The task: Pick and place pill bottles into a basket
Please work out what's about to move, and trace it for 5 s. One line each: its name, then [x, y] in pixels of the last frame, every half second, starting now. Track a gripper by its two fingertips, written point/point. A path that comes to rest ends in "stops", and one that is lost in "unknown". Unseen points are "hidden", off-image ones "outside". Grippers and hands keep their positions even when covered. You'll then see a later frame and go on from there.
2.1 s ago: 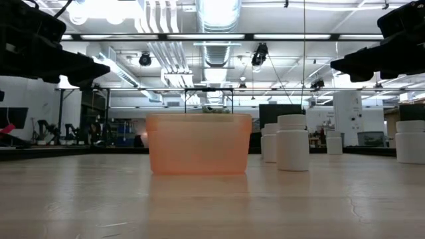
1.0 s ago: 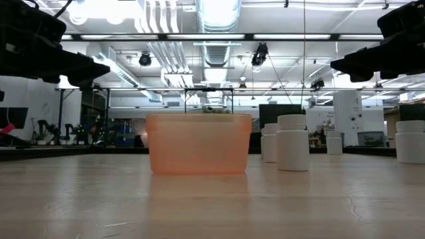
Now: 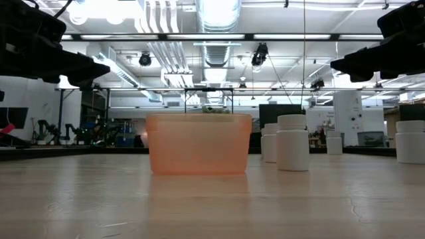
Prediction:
right gripper: [331, 64]/[345, 58] [331, 64]/[345, 58] [331, 64]/[345, 58] [331, 63]/[345, 55] [331, 45]/[345, 35] [346, 36]/[360, 23] [362, 26]/[375, 10] outside outside outside outside

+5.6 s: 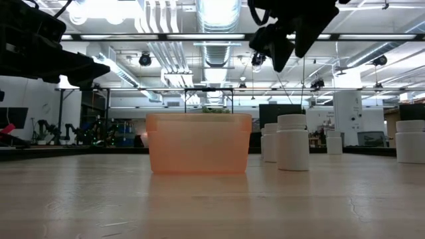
white pill bottle: [293, 143] [293, 143] [293, 143] [294, 143] [296, 143] [297, 137] [293, 111] [275, 86] [244, 83] [205, 94] [177, 111]
right gripper: [278, 72]/[299, 57] [276, 93]/[299, 81] [277, 107]/[300, 98] [278, 117]/[301, 109] [280, 127]/[303, 121] [281, 123]/[302, 117] [277, 98]/[296, 89] [260, 74]/[279, 63] [230, 70]/[246, 62] [193, 79]/[208, 73] [165, 95]/[180, 91]

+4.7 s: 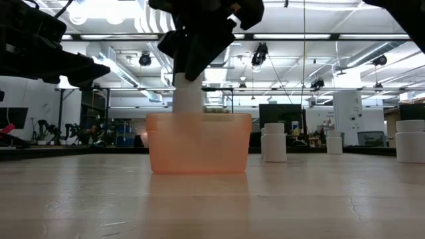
white pill bottle: [188, 102] [170, 117] [167, 135] [165, 136] [167, 141] stops
right gripper: [176, 86]/[191, 81] [158, 102]/[173, 97] [155, 118]/[170, 116] [150, 117]/[165, 115] [154, 114]/[169, 110] [180, 103]/[197, 92] [217, 105]/[239, 90] [247, 96]/[275, 76] [301, 81]/[335, 57] [386, 65]/[424, 39] [424, 49]/[424, 20]

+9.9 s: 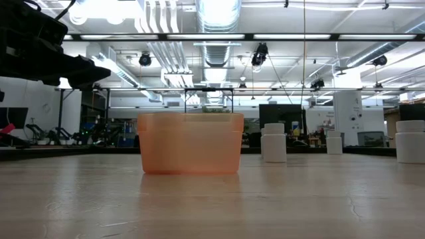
white pill bottle: hidden hidden hidden hidden [379, 67] [320, 70] [261, 72] [224, 82] [219, 102] [214, 122] [214, 133]
right gripper: outside outside outside outside [360, 55]/[395, 44] [306, 56]/[334, 50] [252, 58]/[272, 56] [218, 66]/[234, 67] [212, 87]/[228, 88] [207, 107]/[222, 108] [209, 118]/[225, 119]

